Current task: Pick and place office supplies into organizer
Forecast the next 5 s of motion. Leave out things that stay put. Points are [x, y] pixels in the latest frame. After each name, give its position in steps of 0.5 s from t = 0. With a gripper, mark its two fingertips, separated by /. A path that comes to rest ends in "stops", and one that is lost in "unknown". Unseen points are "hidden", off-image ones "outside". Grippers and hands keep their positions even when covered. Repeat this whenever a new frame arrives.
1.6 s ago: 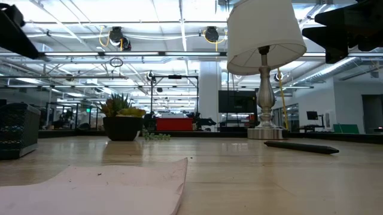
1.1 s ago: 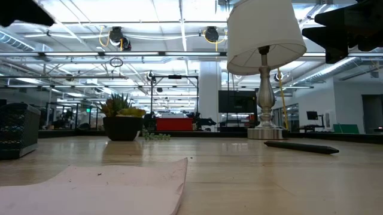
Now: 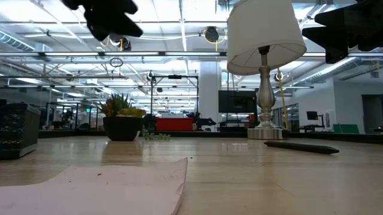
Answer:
black pen: [301, 147] [301, 147] [301, 147] [301, 147] [301, 147] [301, 147] [301, 147] [301, 147] [302, 147] [308, 147] [256, 127]
robot's left gripper: [140, 32]/[134, 10] outside outside outside outside outside outside outside outside outside outside
robot's right gripper: [314, 26]/[303, 37] [314, 26]/[303, 37] [312, 14]/[302, 29] [301, 12]/[295, 28] [274, 20]/[274, 36] [249, 52]/[256, 61] [268, 104]/[277, 108] [274, 135]/[283, 135] [276, 141]/[283, 140] [277, 141]/[278, 141] [247, 133]/[248, 134]

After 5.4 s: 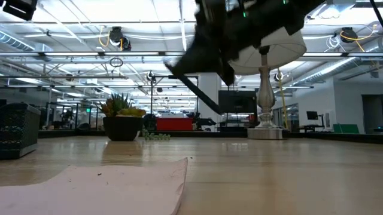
black pen: [193, 88] [167, 26] [168, 22] [161, 23] [154, 24] [153, 16] [153, 19] [153, 19] [153, 19] [154, 18] [157, 17]
robot's right gripper: [174, 71]/[176, 73] outside outside outside outside outside outside stops

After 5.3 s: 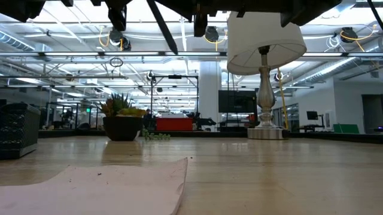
black pen: [159, 17] [136, 98] [105, 148] [105, 158] [108, 160] [109, 159] [118, 137] [119, 49] hidden hidden hidden
robot's left gripper: outside outside outside outside [111, 11]/outside [111, 12]/outside [110, 12]/outside [113, 13]/outside outside outside outside
robot's right gripper: outside outside [196, 6]/[193, 21] [199, 49]/[192, 60] [184, 114]/[177, 116] [184, 169]/[175, 167] [176, 161]/[174, 161] [141, 53]/[140, 56] outside outside outside

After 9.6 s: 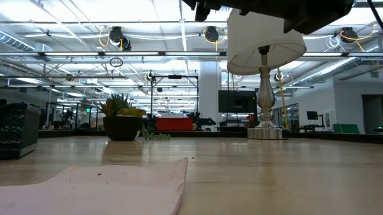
black pen: hidden hidden [125, 140] [120, 150] [120, 150] [119, 140] [113, 93] [108, 46] [106, 14] [108, 5] [108, 5]
robot's right gripper: outside outside outside [166, 78]/[164, 81] [170, 116]/[167, 117] [170, 151]/[169, 149] [169, 151]/[169, 151] [150, 101]/[150, 102] [147, 24]/[147, 27] stops

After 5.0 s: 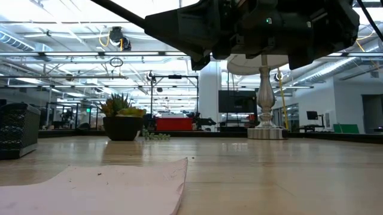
black pen: [108, 5] [112, 3] [116, 1] [119, 0] hidden hidden hidden hidden hidden hidden hidden
robot's right gripper: [148, 24]/[147, 26] [148, 24]/[147, 26] [148, 23]/[147, 26] [147, 12]/[147, 15] outside outside outside outside outside outside [127, 16]/[128, 27]

